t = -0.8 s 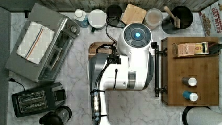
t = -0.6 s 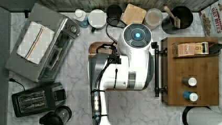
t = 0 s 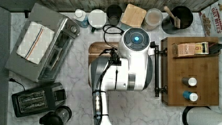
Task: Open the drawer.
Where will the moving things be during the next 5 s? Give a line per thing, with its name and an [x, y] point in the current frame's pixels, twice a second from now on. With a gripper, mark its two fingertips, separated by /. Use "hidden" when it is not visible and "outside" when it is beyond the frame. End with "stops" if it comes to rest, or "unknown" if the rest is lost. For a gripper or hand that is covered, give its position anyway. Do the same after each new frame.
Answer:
gripper: [133, 65]/[117, 56] [146, 65]/[128, 62] [162, 60]/[145, 57] [168, 67]/[152, 64] [164, 66]/[148, 65] [161, 67]/[146, 66] [162, 66]/[148, 65] [162, 68]/[148, 67] [161, 69]/[147, 67] [159, 69]/[145, 66] [156, 69]/[143, 66]

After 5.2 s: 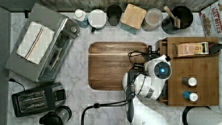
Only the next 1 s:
wooden drawer with black handle: [179, 71] [164, 71] [154, 71]
gripper: [152, 69]/[139, 65] [136, 69]/[122, 68] [126, 69]/[112, 68]

